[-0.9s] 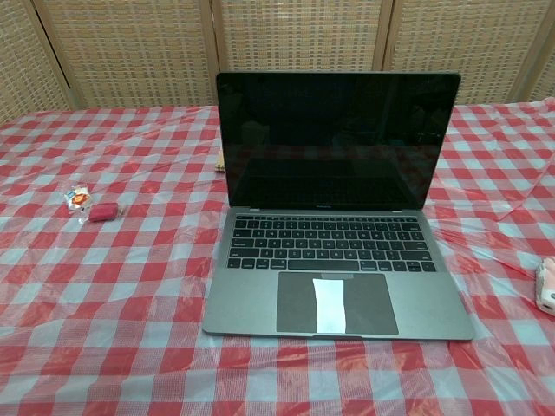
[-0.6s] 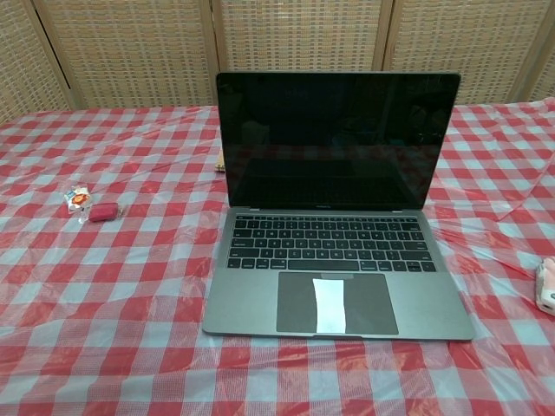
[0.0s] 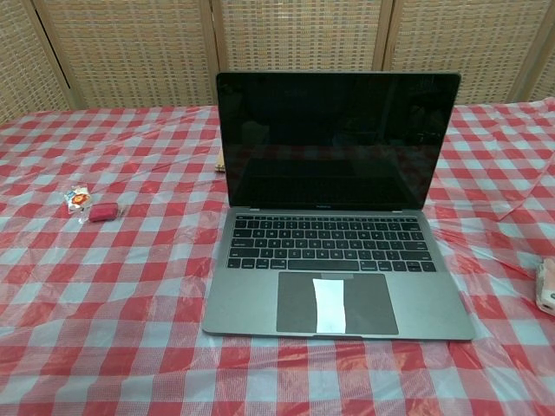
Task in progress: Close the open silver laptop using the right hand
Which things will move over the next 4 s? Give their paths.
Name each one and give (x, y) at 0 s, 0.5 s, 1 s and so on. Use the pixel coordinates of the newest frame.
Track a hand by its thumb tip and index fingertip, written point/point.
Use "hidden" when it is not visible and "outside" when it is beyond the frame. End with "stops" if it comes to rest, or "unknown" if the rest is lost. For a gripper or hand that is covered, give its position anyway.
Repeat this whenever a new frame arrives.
silver laptop: (336, 209) (336, 209) (336, 210) (336, 235) (336, 257) (337, 271) stops
five-fingered robot hand: outside (408, 38)/(372, 55) (367, 60)/(336, 78) (362, 103)/(326, 132) (361, 155)/(326, 189) (374, 212)/(346, 244) (398, 195)/(370, 210) (412, 125)/(376, 119) outside

